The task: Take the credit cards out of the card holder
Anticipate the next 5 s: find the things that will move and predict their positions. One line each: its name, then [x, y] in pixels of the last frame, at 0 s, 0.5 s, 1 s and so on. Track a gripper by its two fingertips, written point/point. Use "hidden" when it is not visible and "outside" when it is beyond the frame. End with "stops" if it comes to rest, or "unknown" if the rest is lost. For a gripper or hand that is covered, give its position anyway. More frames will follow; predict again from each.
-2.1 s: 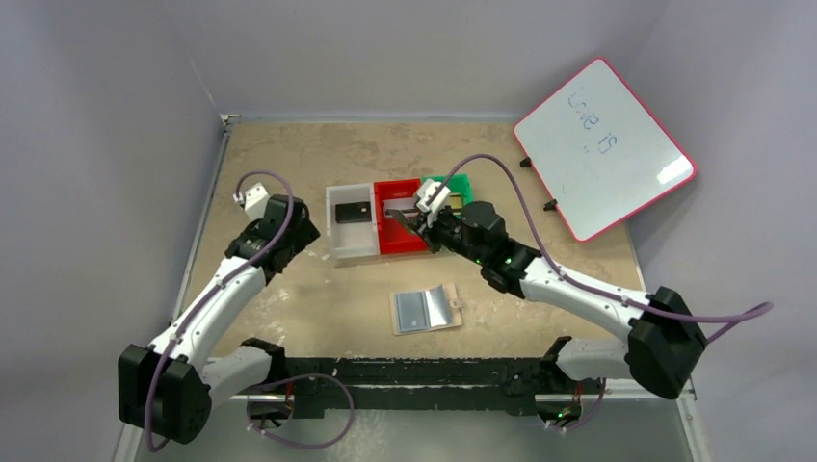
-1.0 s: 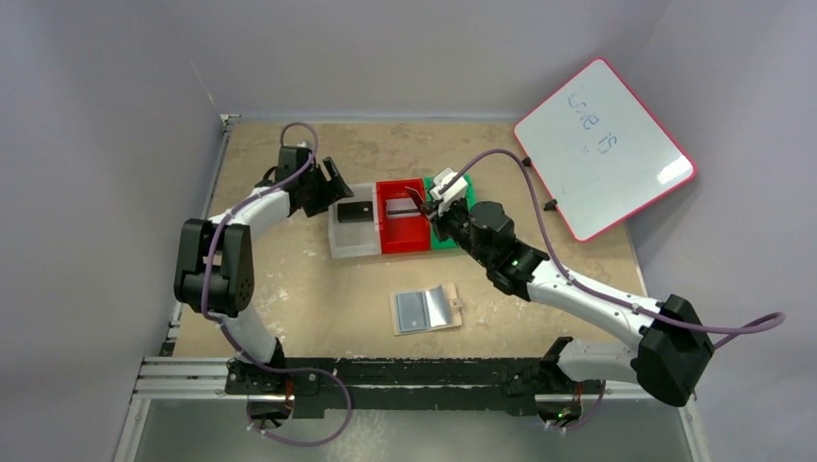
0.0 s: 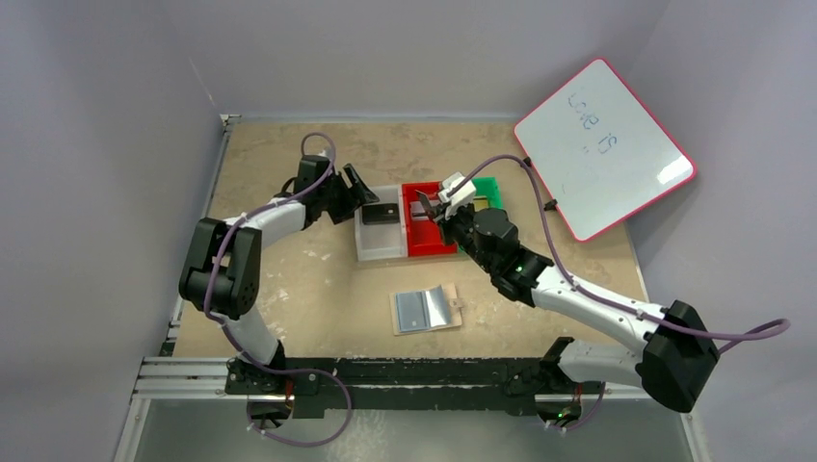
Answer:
black credit card: [425, 203] [426, 205] [407, 212] hidden hidden hidden hidden hidden hidden hidden [392, 219]
robot's left gripper: [362, 211]/[378, 198] [373, 214]/[390, 201] [322, 199]/[346, 183] [247, 218]/[275, 198] [238, 234]/[268, 214] stops
robot's right gripper: [432, 207]/[432, 207] [437, 209]/[437, 209] [420, 215]/[420, 215] [395, 204]/[395, 204] [391, 206]/[391, 206] [390, 207]/[390, 207] [388, 208]/[389, 206] [389, 213]/[389, 210] [391, 216]/[391, 210] [388, 215]/[389, 208] [380, 193]/[383, 191]

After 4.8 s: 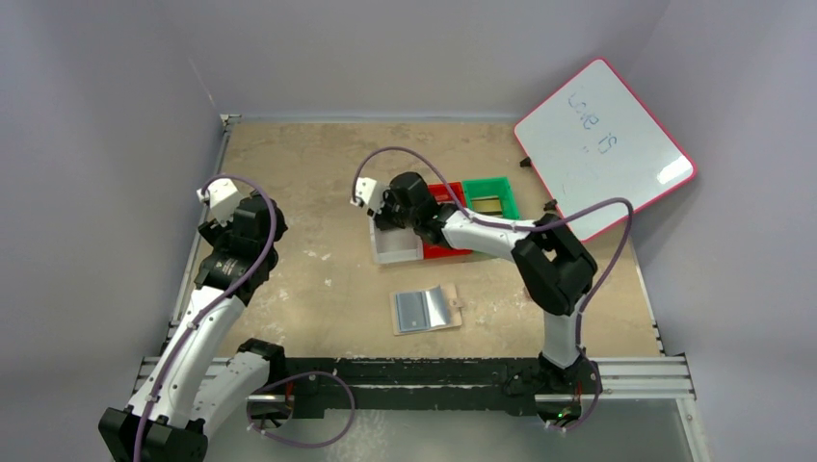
robot's left gripper: [235, 236]/[264, 216] [236, 236]/[265, 216] [236, 236]/[265, 217] [236, 237]/[265, 217] [236, 237]/[265, 217] [237, 237]/[265, 217] [237, 237]/[266, 217] [241, 238]/[271, 217] [292, 264]/[318, 244] [304, 271]/[328, 253] [305, 271]/[329, 253]
robot's right gripper: [382, 207]/[386, 198] [381, 207]/[382, 207] [384, 228]/[384, 228] [384, 229]/[384, 229] [386, 225]/[386, 225] [385, 220]/[385, 220] [390, 199]/[417, 193] [415, 250]/[445, 252] [394, 305]/[423, 300] [396, 311]/[424, 307] [399, 312]/[420, 309]

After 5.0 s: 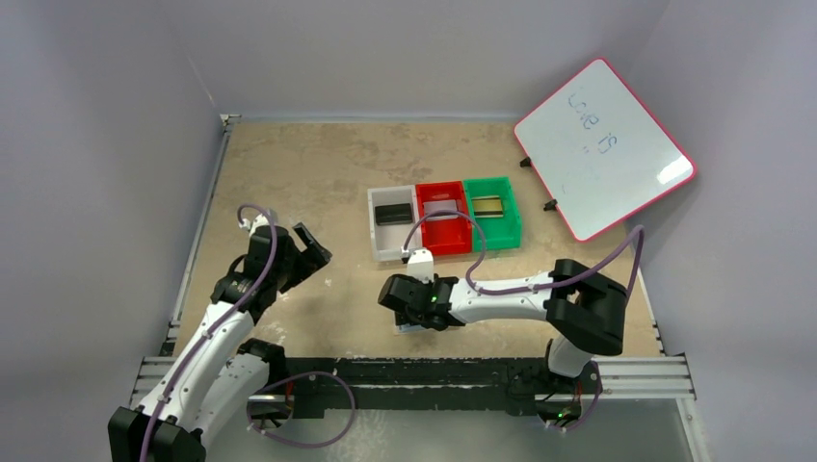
black credit card: hidden hidden hidden [397, 310] [398, 311] [399, 311] [402, 310] [406, 309] [408, 309] stops
robot's left gripper: [305, 271]/[329, 253] [306, 272]/[330, 254] [307, 272]/[331, 255] [317, 269]/[340, 253] [366, 279]/[389, 272] [393, 291]/[416, 287] [408, 294]/[429, 288] [414, 297]/[432, 289] [421, 297]/[439, 290] [441, 296]/[458, 289] [459, 297]/[476, 292]
robot's right gripper: [399, 312]/[419, 309] [391, 313]/[415, 309] [393, 310]/[411, 307] [402, 302]/[413, 302] [404, 300]/[411, 301] [411, 302]/[416, 303] [415, 301]/[420, 302] [421, 299]/[427, 302] [428, 299]/[434, 302] [452, 295]/[461, 301] [473, 295]/[484, 304]

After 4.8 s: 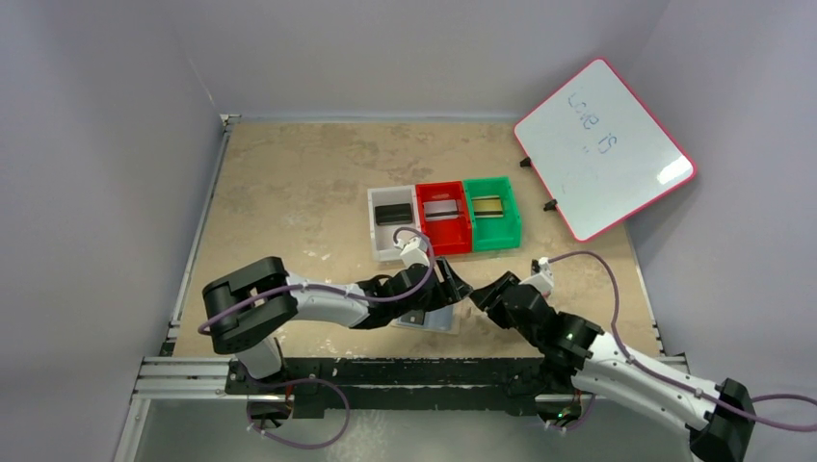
robot's left gripper: [455, 296]/[472, 290] [459, 302]/[477, 296] [456, 301]/[475, 297] [420, 285]/[441, 280] [363, 280]/[383, 271] [369, 284]/[389, 275] [384, 293]/[402, 288] [391, 295]/[406, 292] [398, 299]/[407, 297] [405, 300]/[408, 300] [411, 296]/[411, 296]
robot's right gripper: [469, 294]/[478, 302] [476, 298]/[493, 311] [467, 271]/[488, 289] [468, 271]/[483, 284] [430, 291]/[438, 294] [416, 301]/[425, 304] [419, 300]/[425, 302] [419, 299]/[423, 301] [416, 298]/[419, 299] [416, 295]/[421, 296] [425, 293]/[426, 293]

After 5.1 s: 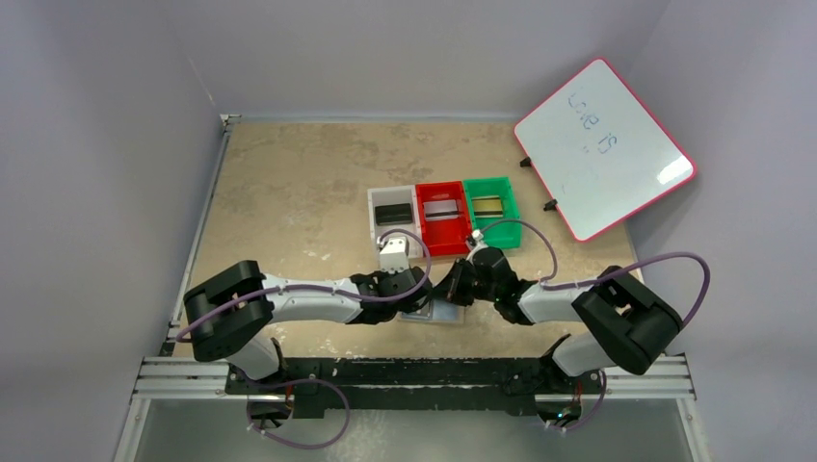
robot's left gripper: [410, 295]/[410, 295] [410, 295]/[410, 295] [410, 295]/[410, 295] [408, 296]/[408, 296] [390, 287]/[393, 286] [409, 297]/[416, 296] [408, 297]/[412, 296] stops

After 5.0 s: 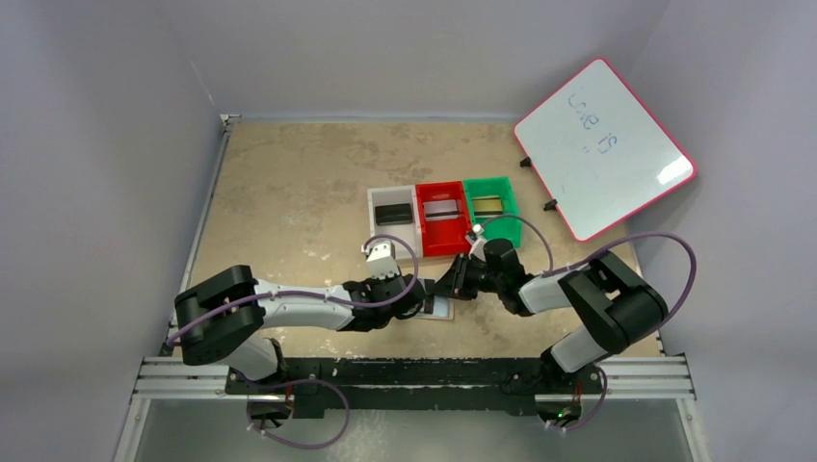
black credit card: [424, 296] [424, 296] [426, 295] [429, 294] [431, 294] [434, 291] [440, 280] [438, 266] [429, 242] [402, 216] [391, 218]
robot's left gripper: [406, 295]/[407, 294] [406, 295]/[407, 295] [406, 295]/[407, 295] [406, 295]/[407, 295] [406, 296]/[407, 296] [406, 296]/[407, 296] [399, 296]/[410, 295] [363, 262]/[388, 256] [296, 249]/[323, 238] [272, 246]/[301, 234] [260, 247]/[289, 233]
robot's right gripper: [429, 289]/[432, 290] [427, 292]/[429, 293] [427, 295]/[427, 295] [439, 290]/[439, 290] [435, 291]/[438, 292] [439, 287]/[439, 287] [446, 277]/[446, 277] [448, 264]/[448, 264] [433, 247]/[433, 247] [408, 215]/[408, 215] [397, 204]/[397, 204]

